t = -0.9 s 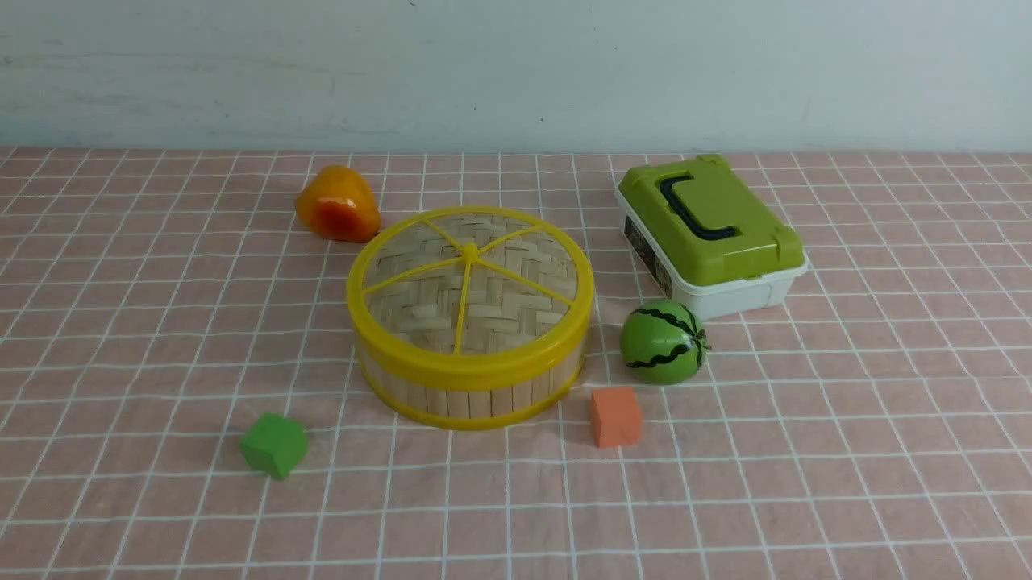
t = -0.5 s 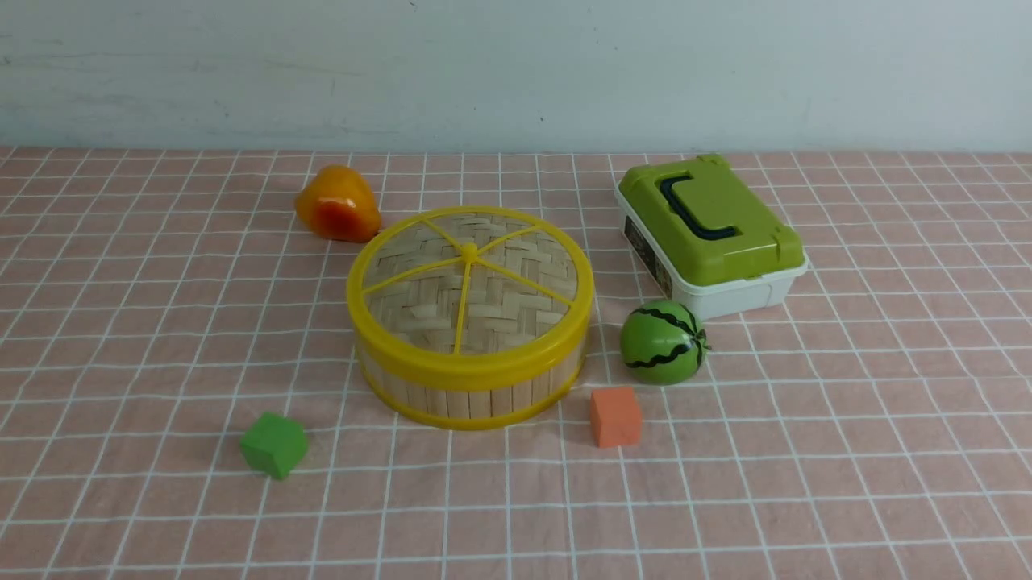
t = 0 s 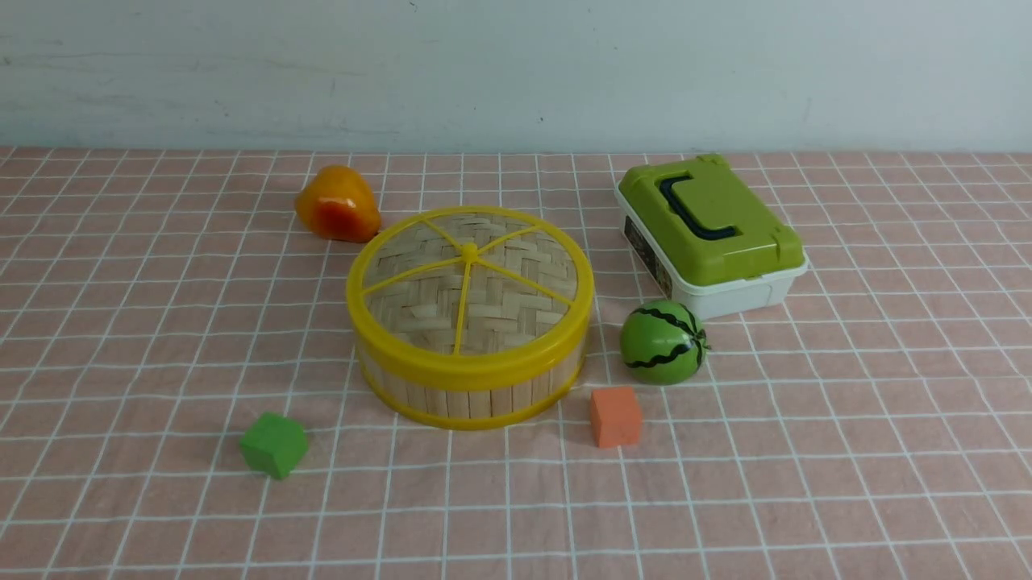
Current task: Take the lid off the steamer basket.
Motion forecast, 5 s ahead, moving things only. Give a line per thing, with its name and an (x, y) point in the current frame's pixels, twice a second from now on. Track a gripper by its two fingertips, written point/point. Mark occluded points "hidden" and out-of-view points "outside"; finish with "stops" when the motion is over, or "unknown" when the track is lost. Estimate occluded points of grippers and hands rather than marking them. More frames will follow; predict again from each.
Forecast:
yellow-rimmed woven bamboo steamer lid: (471, 290) (471, 290) (471, 290) (471, 290) (471, 290) (471, 290) (471, 290) (471, 290) (438, 290) (356, 292) (275, 293)
robot's left gripper: outside outside outside outside (89, 241)/(89, 241) (401, 227)/(401, 227) (458, 216)/(507, 236) (454, 244)/(486, 256) (465, 248)/(478, 252) (330, 30)/(347, 34) (199, 215)/(214, 216)

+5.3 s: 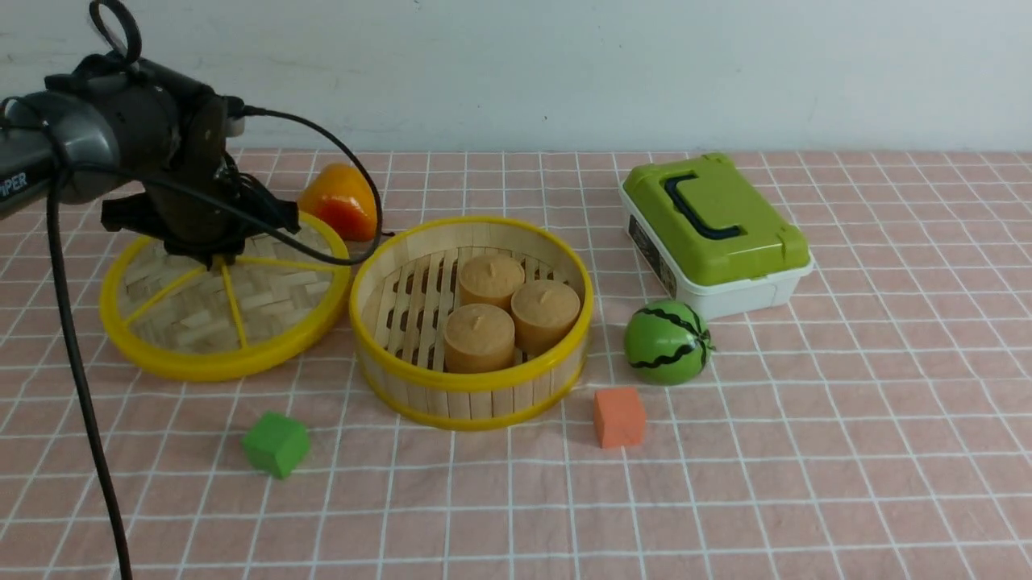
yellow-rimmed woven bamboo steamer lid: (226, 293) (232, 306) (235, 314) stops
robot's left gripper: (216, 254)/(230, 254) (189, 254)/(228, 254) outside (31, 352)/(31, 352) (39, 519)/(39, 519) outside outside stops

